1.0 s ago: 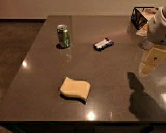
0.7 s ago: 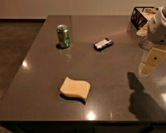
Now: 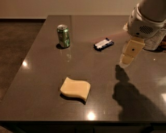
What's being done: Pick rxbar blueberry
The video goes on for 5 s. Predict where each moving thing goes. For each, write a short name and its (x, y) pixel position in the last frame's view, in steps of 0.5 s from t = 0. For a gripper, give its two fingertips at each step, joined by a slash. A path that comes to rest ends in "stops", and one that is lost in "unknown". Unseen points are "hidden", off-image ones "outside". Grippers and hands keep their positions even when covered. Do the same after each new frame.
blue snack bar: (103, 45) (103, 45) (103, 45) (103, 45) (103, 45) (103, 45) (103, 45) (103, 45) (103, 45) (103, 44) (101, 41)
robot gripper: (123, 66)/(124, 29) (116, 57)/(115, 24) (114, 48)/(109, 21) (112, 45)/(104, 21) (110, 45)/(101, 23) (110, 47)/(101, 26) (110, 50)/(99, 30) (108, 52)/(97, 35) (104, 50)/(98, 42) (102, 47)/(99, 44) (99, 45)/(96, 41)

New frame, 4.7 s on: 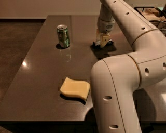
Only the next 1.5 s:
blue snack bar: (103, 43) (100, 40) (95, 35) (91, 30)
robot gripper: (102, 47)/(98, 43) (98, 44)/(95, 40) (93, 38)/(90, 33) (89, 34)/(86, 28)

